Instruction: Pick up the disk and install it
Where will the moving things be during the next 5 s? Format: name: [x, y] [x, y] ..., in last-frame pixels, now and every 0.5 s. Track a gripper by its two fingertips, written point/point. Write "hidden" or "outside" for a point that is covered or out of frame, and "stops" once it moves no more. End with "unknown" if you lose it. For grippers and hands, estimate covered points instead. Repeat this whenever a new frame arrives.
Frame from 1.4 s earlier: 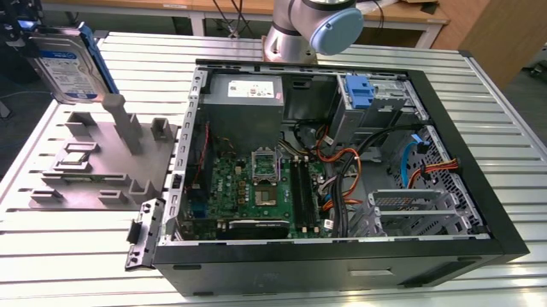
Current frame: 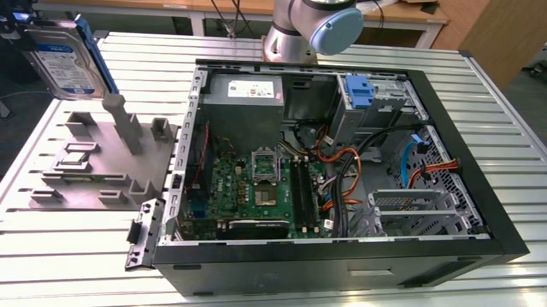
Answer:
gripper: [39, 42]/[31, 53] [38, 41]/[30, 52] [38, 40]/[29, 50] [37, 39]/[29, 49] [37, 38]/[28, 49] [36, 37]/[28, 48] [36, 36]/[27, 47] [35, 35]/[26, 46] stops

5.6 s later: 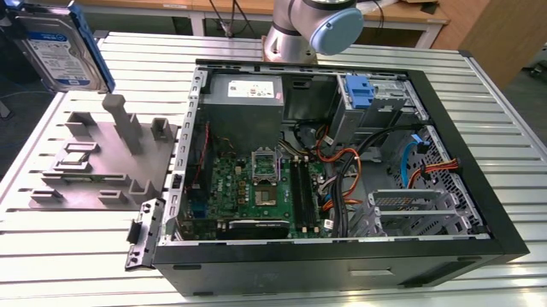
hard disk in blue caddy: [62, 49] [61, 47] [59, 42] [57, 38] [55, 36] [55, 34] [55, 34] [55, 34] [54, 33] [53, 30] [51, 26]
gripper: [32, 31]/[23, 41] [29, 27]/[20, 37] [27, 22]/[18, 33] [24, 18]/[14, 28] [21, 14]/[12, 24] [21, 13]/[11, 24] [21, 13]/[11, 23] [21, 13]/[11, 23] [20, 12]/[10, 22] [18, 8]/[8, 19] [15, 4]/[5, 14]

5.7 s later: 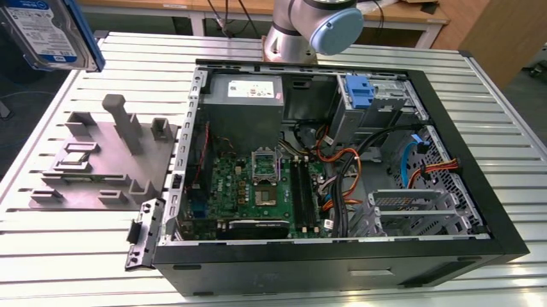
hard disk in blue caddy: [48, 21] [47, 22] [46, 23] [45, 24] [41, 18] [36, 9] [33, 4] [31, 4] [27, 6] [24, 10] [22, 13]
gripper: outside/[1, 9] outside/[1, 9] [10, 0]/outside [8, 2]/outside outside outside outside outside outside outside outside

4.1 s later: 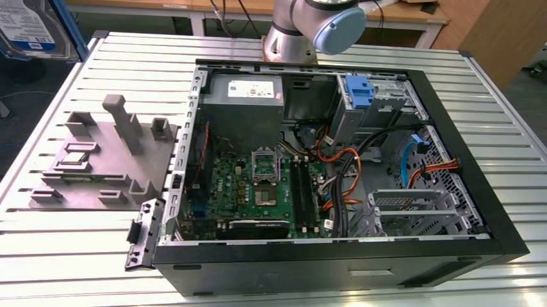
hard disk in blue caddy: [26, 7] [23, 10] [22, 13] [24, 14] [26, 16] [26, 18] [28, 19] [31, 20] [34, 20] [36, 20] [39, 20]

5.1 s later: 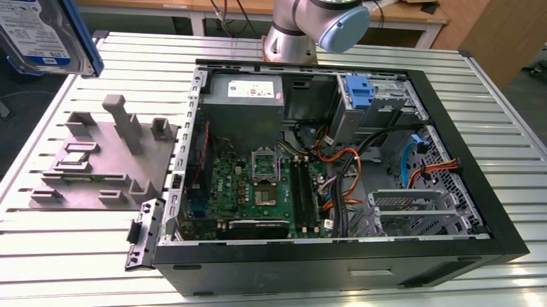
hard disk in blue caddy: [39, 20] [41, 20] [42, 20] [43, 20] [45, 20] [46, 20] [48, 20] [49, 20] [51, 20] [51, 22] [50, 25]

